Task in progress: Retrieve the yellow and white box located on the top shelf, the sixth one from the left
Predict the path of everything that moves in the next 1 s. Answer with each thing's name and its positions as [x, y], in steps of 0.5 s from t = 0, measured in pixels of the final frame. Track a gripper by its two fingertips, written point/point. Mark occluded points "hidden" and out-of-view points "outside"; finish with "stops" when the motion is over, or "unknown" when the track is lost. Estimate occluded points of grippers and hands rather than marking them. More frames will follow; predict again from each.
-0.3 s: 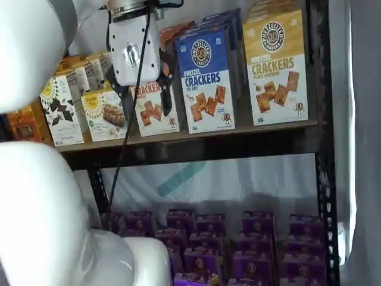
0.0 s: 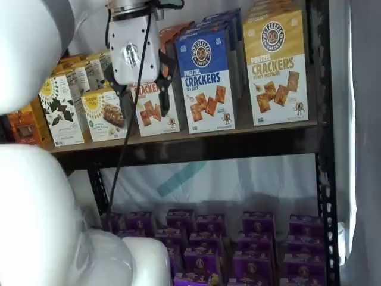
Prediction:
gripper: [129, 114]/[163, 113] [138, 112]/[172, 108] [156, 109]/[190, 103]

